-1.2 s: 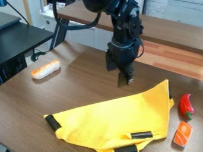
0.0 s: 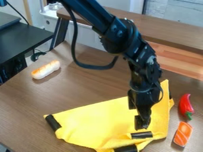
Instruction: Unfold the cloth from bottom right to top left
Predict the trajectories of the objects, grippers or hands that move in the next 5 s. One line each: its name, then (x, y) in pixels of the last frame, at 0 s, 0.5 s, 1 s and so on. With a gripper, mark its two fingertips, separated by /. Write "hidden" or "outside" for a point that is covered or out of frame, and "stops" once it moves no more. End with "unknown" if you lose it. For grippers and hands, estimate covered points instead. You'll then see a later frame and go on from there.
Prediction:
yellow cloth: (118, 119) (118, 119) (118, 119) (119, 120) (119, 121) (119, 118) (119, 112) (117, 109) (115, 106) stops
black robot gripper: (132, 108)/(139, 129) (134, 121)/(139, 140) (137, 134)/(140, 145) (135, 127)/(136, 130) (127, 106)/(128, 109) (120, 89)/(122, 92) (115, 75)/(116, 77) (114, 68)/(115, 70) (113, 62)/(115, 63) (111, 66)/(113, 68) (108, 57)/(117, 69)

